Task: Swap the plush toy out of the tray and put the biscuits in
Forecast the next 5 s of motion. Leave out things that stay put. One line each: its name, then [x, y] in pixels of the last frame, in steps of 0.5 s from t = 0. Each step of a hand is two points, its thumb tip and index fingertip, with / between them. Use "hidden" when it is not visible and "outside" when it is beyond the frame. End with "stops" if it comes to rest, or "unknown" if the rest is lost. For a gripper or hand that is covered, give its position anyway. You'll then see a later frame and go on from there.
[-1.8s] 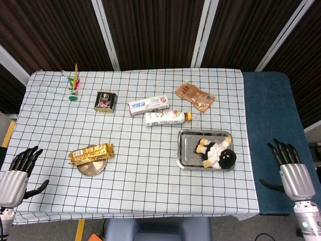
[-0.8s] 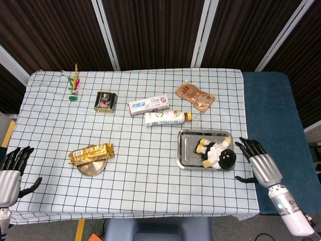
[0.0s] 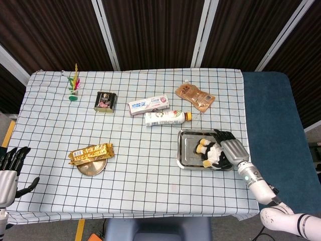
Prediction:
black and white plush toy: [216, 154] [215, 154] [208, 152] [194, 148] [167, 141] [146, 139] [145, 141] stops
left robot hand: [38, 178]/[30, 149] [37, 177]/[28, 149] [36, 177]/[27, 149] [34, 178]/[26, 149] [31, 178]/[23, 150] [28, 177]/[21, 151] [31, 178]/[25, 151] [39, 178]/[34, 151] [60, 177]/[60, 149] [85, 174]/[90, 146] [102, 171]/[108, 144]
right robot hand: [213, 165]/[211, 134] [211, 166]/[208, 138] [203, 162]/[201, 137] [189, 157]/[186, 133] [163, 150]/[159, 128] [147, 147]/[138, 122] [171, 155]/[160, 124] [216, 167]/[210, 133] [261, 176]/[269, 141] [274, 178]/[291, 142] [273, 179]/[288, 143]

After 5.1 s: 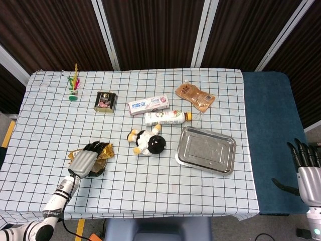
gold biscuit packet: [91, 154] [86, 154] [87, 158] [95, 160] [125, 184] [145, 189] [152, 185] [152, 180] [150, 174] stops
round steel plate: [92, 161] [89, 161] [92, 169] [92, 172] stops
left robot hand: [104, 170]/[109, 144] [100, 165]/[105, 147] [96, 165]/[100, 146] [103, 164]/[108, 146] [130, 189]/[140, 172] [151, 195]/[162, 180] [159, 191]/[171, 177] [158, 186]/[173, 168] [154, 182]/[169, 162] [153, 163]/[167, 144] [155, 158]/[170, 141]
right robot hand: [272, 179]/[287, 143] [271, 180]/[285, 144] [270, 181]/[283, 145] [270, 181]/[284, 145] [272, 181]/[289, 145] [275, 182]/[296, 145] [275, 182]/[295, 146] [274, 182]/[293, 146] [272, 182]/[289, 146] [270, 184]/[286, 147] [269, 186]/[285, 148]

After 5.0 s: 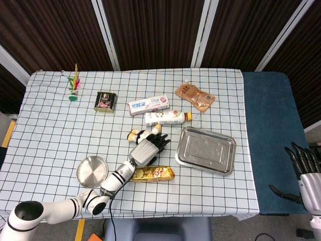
black and white plush toy: [147, 141] [142, 142] [137, 143] [125, 142] [93, 161] [94, 159] [92, 158] [86, 160] [87, 167] [88, 173] [88, 173]
round steel plate: [92, 172] [92, 172] [92, 172] [92, 172] [92, 172] [92, 172] [92, 172] [89, 172] [86, 173] stops
left robot hand: [155, 158]/[170, 141] [156, 150]/[166, 135] [155, 146]/[162, 133] [143, 145]/[149, 133] [110, 160]/[114, 147] [109, 160]/[114, 145] [105, 162]/[111, 144] [91, 167]/[98, 144] [84, 172]/[90, 147] [81, 173]/[86, 146] [62, 167]/[65, 143]
right robot hand: [269, 186]/[285, 148] [267, 187]/[281, 149] [266, 188]/[279, 149] [266, 188]/[278, 150] [265, 188]/[278, 149] [265, 188]/[277, 149] [265, 188]/[277, 150] [265, 188]/[276, 150] [265, 187]/[276, 149] [264, 187]/[276, 149] [263, 188]/[272, 150]

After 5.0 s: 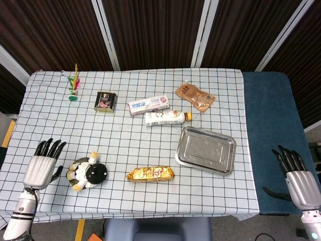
gold biscuit packet: [150, 174] [150, 174] [150, 174] [150, 174] [150, 175] [154, 173] [168, 162] [203, 153] [208, 159] stops
left robot hand: [62, 167]/[65, 143] [42, 174]/[44, 159] [36, 175]/[38, 161] [32, 175]/[34, 161] stops
right robot hand: [263, 188]/[272, 150] [239, 187]/[240, 150] [195, 190]/[184, 156] [172, 191]/[158, 161] [165, 189]/[154, 165] [166, 184]/[159, 162] [178, 172]/[176, 151] [212, 166]/[212, 145] [220, 168]/[214, 135] [234, 163]/[237, 128] [273, 167]/[291, 132]

